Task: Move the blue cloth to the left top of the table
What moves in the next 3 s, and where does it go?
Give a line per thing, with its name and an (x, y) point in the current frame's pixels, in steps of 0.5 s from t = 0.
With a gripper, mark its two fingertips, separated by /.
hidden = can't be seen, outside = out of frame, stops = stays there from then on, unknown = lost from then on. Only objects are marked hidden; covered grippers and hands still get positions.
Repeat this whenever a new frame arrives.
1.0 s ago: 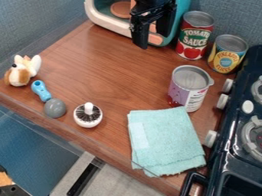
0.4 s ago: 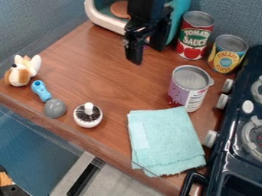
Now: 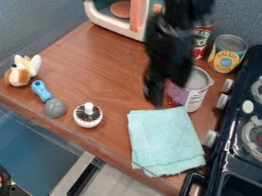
light blue cloth: (165, 141) (165, 141) (156, 132) (135, 110) (122, 88) (117, 70) (116, 61)
black robot gripper: (156, 106)/(180, 87) (147, 129)/(170, 111) (133, 135)/(154, 118) (112, 116)/(130, 99) (103, 94)/(117, 78) (100, 74)/(113, 61) (100, 63)/(112, 51)

